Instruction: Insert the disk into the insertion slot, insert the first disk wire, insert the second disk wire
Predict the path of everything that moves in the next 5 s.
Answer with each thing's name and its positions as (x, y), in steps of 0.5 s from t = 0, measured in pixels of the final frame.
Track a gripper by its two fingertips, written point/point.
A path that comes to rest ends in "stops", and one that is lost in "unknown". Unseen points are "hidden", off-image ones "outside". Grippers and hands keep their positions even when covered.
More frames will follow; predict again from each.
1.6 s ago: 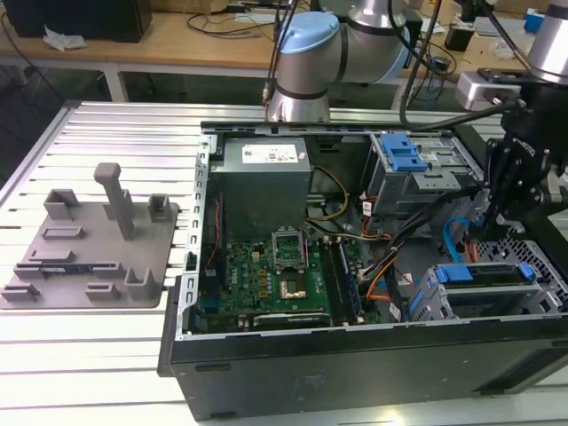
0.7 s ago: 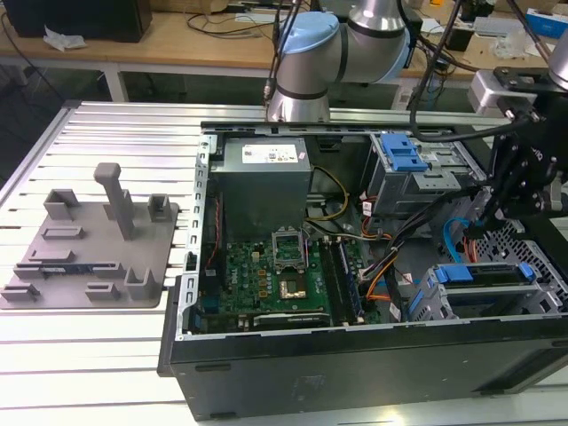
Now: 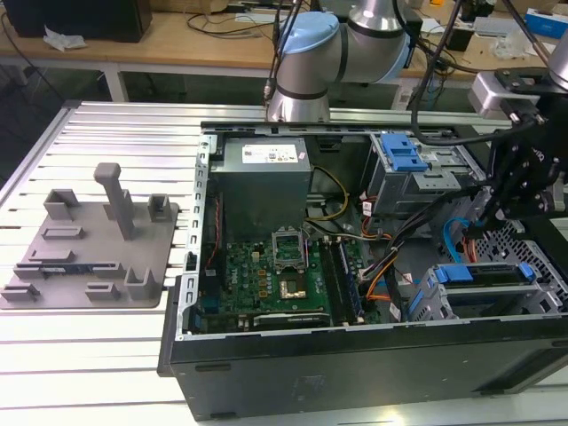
red and orange power wire: (470, 245) (470, 245) (471, 246) (471, 247) (471, 248) (472, 248) (480, 249) (484, 251) stops
gripper: (491, 219)/(493, 224) (490, 219)/(492, 224) (491, 220)/(494, 225) (496, 230)/(499, 234) (496, 231)/(499, 235) (499, 235)/(502, 239) (507, 245)/(510, 249) (510, 250)/(513, 255) stops

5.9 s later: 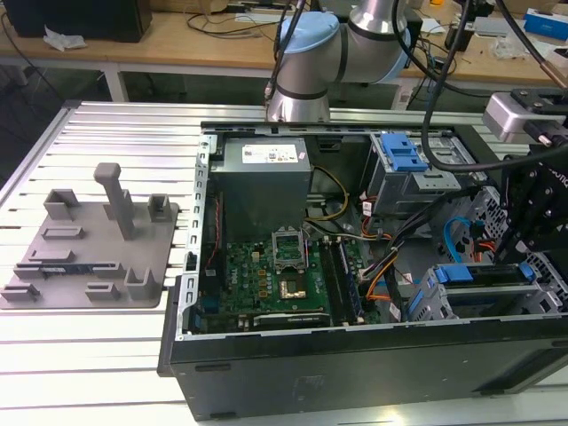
gripper: (508, 251)/(511, 256) (509, 252)/(512, 257) (509, 252)/(512, 257) (509, 254)/(512, 259) (508, 256)/(511, 261) (506, 258)/(509, 263) (505, 260)/(508, 265) (504, 260)/(507, 266) (513, 246)/(520, 256) (522, 233)/(529, 243) (522, 233)/(529, 243)

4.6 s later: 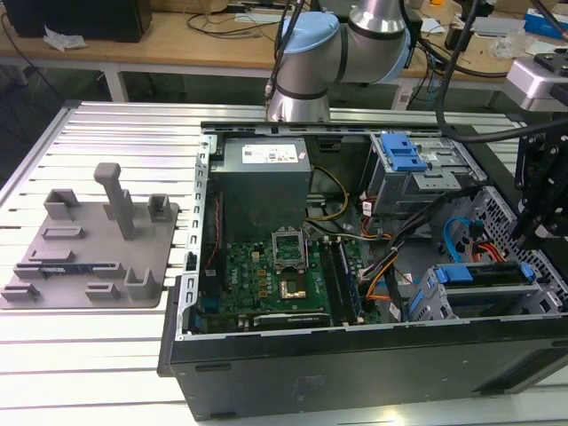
gripper: (522, 233)/(529, 243) (522, 233)/(529, 243) (522, 233)/(529, 243) (522, 233)/(529, 243) (511, 213)/(518, 222) (507, 207)/(520, 224) (508, 208)/(521, 225) (497, 207)/(510, 223) (487, 209)/(500, 225) (480, 212)/(492, 229) (479, 215)/(489, 229)

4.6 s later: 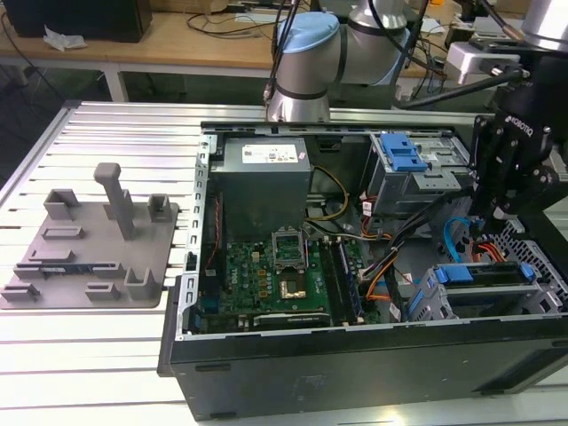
gripper: (479, 213)/(491, 229) (480, 217)/(488, 228) (481, 220)/(489, 231) (477, 219)/(486, 229) (478, 222)/(487, 232) (478, 223)/(486, 232) (478, 223)/(486, 232) (480, 226)/(483, 229) (481, 227)/(484, 230) (485, 236)/(488, 240) (485, 238)/(488, 242)

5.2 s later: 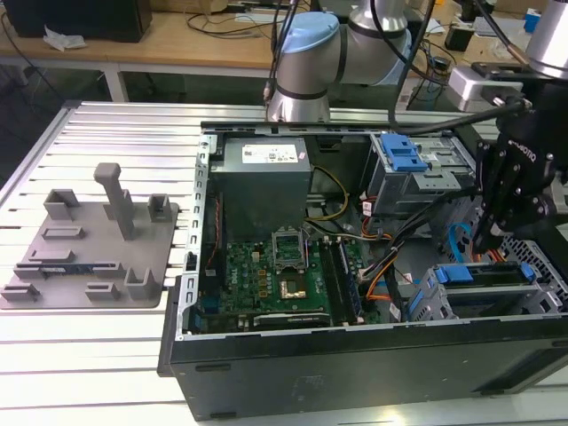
gripper: (486, 239)/(488, 243) (487, 242)/(490, 246) (488, 242)/(490, 247) (490, 243)/(492, 247) (489, 243)/(492, 247) (490, 244)/(492, 248) (493, 248)/(496, 252) (495, 249)/(497, 253) stops

